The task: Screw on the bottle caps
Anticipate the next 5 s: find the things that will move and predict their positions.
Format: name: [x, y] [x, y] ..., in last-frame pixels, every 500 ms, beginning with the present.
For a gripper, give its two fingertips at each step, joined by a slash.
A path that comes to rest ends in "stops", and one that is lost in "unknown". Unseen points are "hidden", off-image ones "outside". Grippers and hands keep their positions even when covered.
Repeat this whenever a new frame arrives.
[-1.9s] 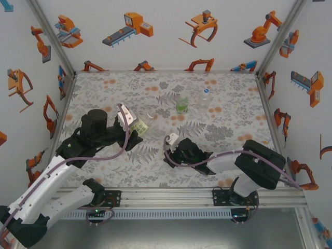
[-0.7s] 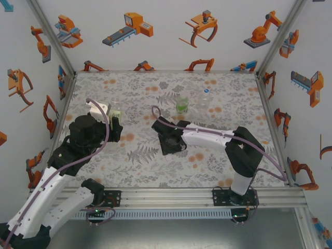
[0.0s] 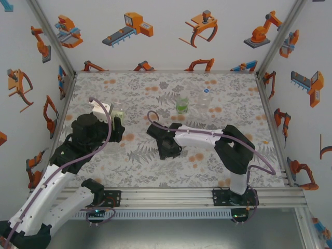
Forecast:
clear bottle with pale yellow label: [117, 115] [117, 115] [117, 116] [121, 119] [134, 131] [146, 149] [148, 153] [148, 153] [148, 154] [148, 156] [148, 157]
white bottle cap: hidden hidden hidden hidden hidden [173, 141] [169, 149] [166, 151] [165, 152] [165, 154] [165, 156]
robot's left gripper: [111, 116]/[123, 119] [112, 117]/[123, 120] [112, 117]/[124, 120] [115, 118]/[126, 122] [132, 126]/[139, 135] [147, 144]/[147, 158] [150, 147]/[150, 162] [151, 147]/[150, 162] [150, 148]/[150, 162] [151, 150]/[150, 164] [152, 153]/[150, 167]
robot's right gripper: [163, 151]/[171, 149] [163, 150]/[170, 149] [163, 150]/[169, 149] [165, 150]/[170, 149] [167, 132]/[173, 130] [171, 137]/[173, 130] [167, 154]/[166, 145] [164, 155]/[164, 146] [163, 156]/[161, 147] [164, 160]/[161, 152] [165, 166]/[161, 158]

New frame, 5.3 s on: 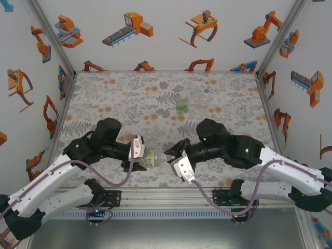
clear bottle with pale yellow label: [148, 158] [148, 157] [149, 150] [150, 145] [151, 143] [152, 145] [153, 147] [154, 148] [154, 151] [154, 154] [154, 155]
white bottle cap: [165, 157] [164, 156] [164, 147] hidden hidden hidden [170, 145] [171, 146] [171, 149] [172, 152] [172, 152]
robot's left gripper: [153, 153]/[150, 167] [151, 152]/[149, 166] [150, 145]/[151, 159] [151, 138]/[153, 151] [153, 139]/[154, 153] [153, 139]/[154, 152] [155, 143]/[155, 156] [155, 143]/[155, 157] [156, 146]/[155, 160] [157, 150]/[155, 163] [157, 150]/[155, 164]
robot's right gripper: [165, 167]/[162, 159] [163, 161]/[162, 152] [162, 141]/[166, 135] [170, 127]/[175, 129] [171, 127]/[175, 130] [170, 127]/[175, 130] [168, 127]/[174, 130] [173, 116]/[182, 117] [176, 142]/[178, 128] [174, 159]/[172, 144] [170, 158]/[168, 145]

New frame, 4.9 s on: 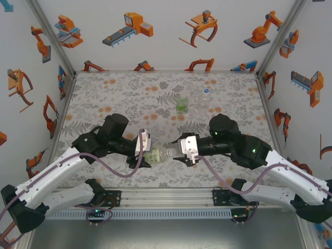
clear bottle with pale yellow label: [154, 155] [154, 155] [153, 155] [151, 155] [151, 148] [152, 144] [152, 145] [152, 150] [150, 146] stops
white bottle cap: [172, 153] [171, 152] [170, 151] [169, 150] [166, 144] hidden [169, 142] [169, 147] [166, 141] stops
robot's left gripper: [157, 150]/[155, 164] [157, 150]/[155, 163] [157, 150]/[155, 163] [155, 149]/[153, 163] [151, 143]/[152, 156] [153, 139]/[155, 152] [155, 140]/[156, 153] [155, 148]/[153, 162] [151, 140]/[152, 154] stops
robot's right gripper: [170, 158]/[169, 145] [170, 157]/[168, 147] [169, 156]/[168, 147] [166, 149]/[168, 142] [167, 132]/[171, 133] [170, 128]/[174, 130] [170, 123]/[179, 120] [171, 151]/[172, 136] [167, 127]/[175, 123] [169, 125]/[175, 127] [167, 126]/[172, 128]

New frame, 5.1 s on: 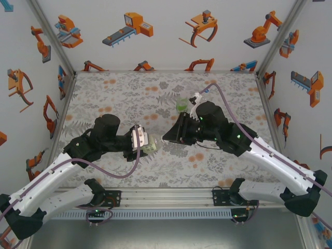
clear bottle with pale yellow label: [150, 144] [150, 144] [151, 147] [152, 153] [151, 153] [150, 150] [151, 153] [152, 155] [153, 157] [153, 158] [154, 154]
white bottle cap: [164, 139] [164, 139] [168, 143] [170, 149] [169, 149] [167, 145] [169, 148] [170, 152] [171, 154] [172, 155] [171, 150]
robot's left gripper: [150, 138]/[152, 152] [151, 138]/[152, 152] [155, 143]/[154, 157] [156, 148]/[154, 162] [156, 152]/[153, 166] [150, 138]/[152, 151] [152, 136]/[154, 149] [157, 147]/[155, 160] [158, 153]/[154, 166] stops
robot's right gripper: [167, 127]/[172, 129] [167, 127]/[172, 128] [167, 136]/[170, 131] [170, 151]/[169, 142] [169, 155]/[168, 147] [165, 126]/[169, 125] [170, 121]/[178, 122] [170, 144]/[173, 131] [171, 158]/[169, 145] [170, 158]/[167, 149] [167, 155]/[166, 147]

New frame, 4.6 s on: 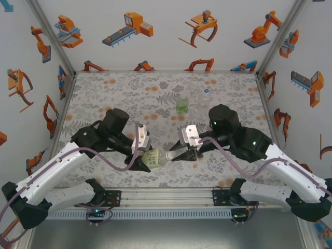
clear bottle with pale yellow label: [154, 158] [154, 153] [154, 148] [154, 143] [154, 148] [154, 153] [155, 156] [155, 155] [155, 149] [156, 142] [157, 140]
white bottle cap: [172, 155] [171, 149] [170, 143] [169, 137] [171, 144] [173, 151] [173, 154] [174, 153] [173, 145] [173, 136] [173, 134]
robot's left gripper: [158, 154]/[154, 167] [157, 153]/[154, 166] [155, 140]/[157, 153] [155, 137]/[157, 150] [158, 148]/[156, 161] [159, 150]/[155, 164] [159, 150]/[155, 164] [159, 150]/[155, 164] [159, 150]/[155, 163] [157, 135]/[159, 148] [158, 133]/[160, 146]
robot's right gripper: [169, 158]/[167, 149] [165, 154]/[165, 146] [166, 129]/[171, 126] [171, 120]/[176, 121] [173, 145]/[176, 132] [170, 158]/[169, 149] [172, 160]/[170, 146] [171, 159]/[170, 147] [171, 150]/[171, 149] [178, 125]/[178, 125] [180, 120]/[186, 121]

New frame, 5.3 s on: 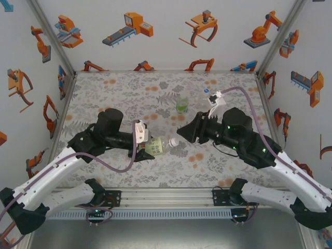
clear bottle with pale yellow label: [155, 146] [154, 145] [153, 144] [153, 143] [153, 140] [156, 136] [162, 116] [168, 106] [169, 103] [168, 102] [167, 101]
white bottle cap: [174, 142] hidden hidden hidden [166, 137] [169, 132] hidden hidden hidden hidden [165, 90]
robot's left gripper: [158, 141]/[157, 154] [156, 139]/[156, 153] [154, 137]/[155, 150] [154, 137]/[155, 151] [154, 134]/[155, 147] [151, 126]/[155, 149] [135, 121]/[145, 141] [130, 125]/[142, 142] stops
robot's right gripper: [181, 120]/[187, 119] [169, 128]/[176, 127] [170, 127]/[174, 127] [169, 127]/[173, 127] [169, 125]/[173, 128] [172, 120]/[176, 122] [165, 97]/[171, 97] [168, 86]/[173, 85] [169, 87]/[174, 85] [166, 85]/[175, 82] [167, 84]/[176, 81]

